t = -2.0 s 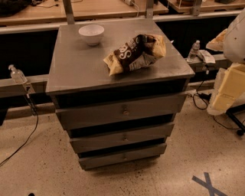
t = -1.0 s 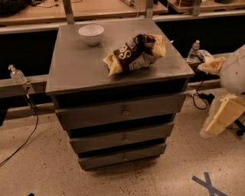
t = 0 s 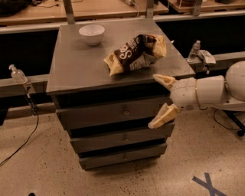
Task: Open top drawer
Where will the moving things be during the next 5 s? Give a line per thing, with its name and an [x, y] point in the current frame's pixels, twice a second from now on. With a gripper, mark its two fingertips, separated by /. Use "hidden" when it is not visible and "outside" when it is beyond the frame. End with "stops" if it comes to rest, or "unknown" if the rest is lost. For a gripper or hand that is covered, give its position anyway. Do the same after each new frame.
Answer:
gray wooden drawer: [122, 107] [122, 107] [122, 107] [122, 107] [122, 107] [122, 107] [122, 107] [123, 110] [124, 114] [124, 116] [124, 116]
robot gripper with yellow fingers: [154, 76]/[150, 126] [146, 86]/[145, 133] [138, 95]/[141, 140] [136, 93]/[140, 137] [134, 91]/[139, 133] [134, 93]/[137, 128] [134, 95]/[134, 121] [134, 102]/[134, 120] [135, 109]/[135, 120] [144, 115]/[145, 138] [152, 133]/[155, 156]

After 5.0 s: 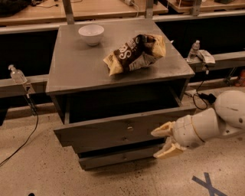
gray wooden drawer: [124, 116] [124, 116] [124, 116] [124, 116] [124, 116] [125, 117] [125, 118] [126, 121] [127, 123] [129, 131] [129, 131]
robot gripper with yellow fingers: [152, 133]/[155, 156] [153, 132]/[157, 157] [152, 121]/[155, 150] [145, 117]/[150, 146] [139, 113]/[145, 143] [134, 111]/[140, 137] [134, 114]/[137, 126] [135, 120]/[137, 130] [136, 124]/[137, 133] [138, 140]/[140, 151] [139, 132]/[145, 163]

